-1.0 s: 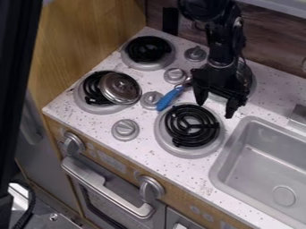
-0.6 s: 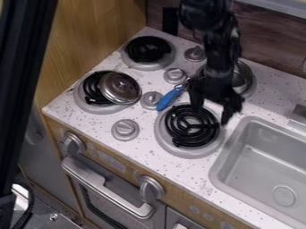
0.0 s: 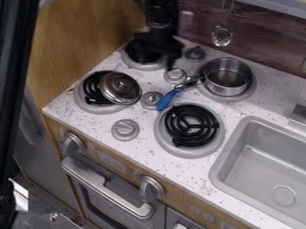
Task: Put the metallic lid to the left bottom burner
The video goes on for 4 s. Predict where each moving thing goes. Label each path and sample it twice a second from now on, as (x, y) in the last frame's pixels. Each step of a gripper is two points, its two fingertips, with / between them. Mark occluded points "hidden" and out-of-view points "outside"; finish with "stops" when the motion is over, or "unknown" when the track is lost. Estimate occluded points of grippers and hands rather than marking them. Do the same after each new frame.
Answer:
round metal lid: (120, 88) (120, 88) (120, 88) (120, 88) (123, 87) (143, 93) (171, 107) (192, 123) (193, 124)
black robot gripper: (143, 61)/(169, 70) (122, 70)/(148, 79) (109, 78)/(133, 87) (113, 82)/(128, 88) (121, 82)/(128, 85) (141, 87)/(148, 89) (168, 100)/(176, 103) (190, 116)/(198, 120) (191, 118)/(198, 121)

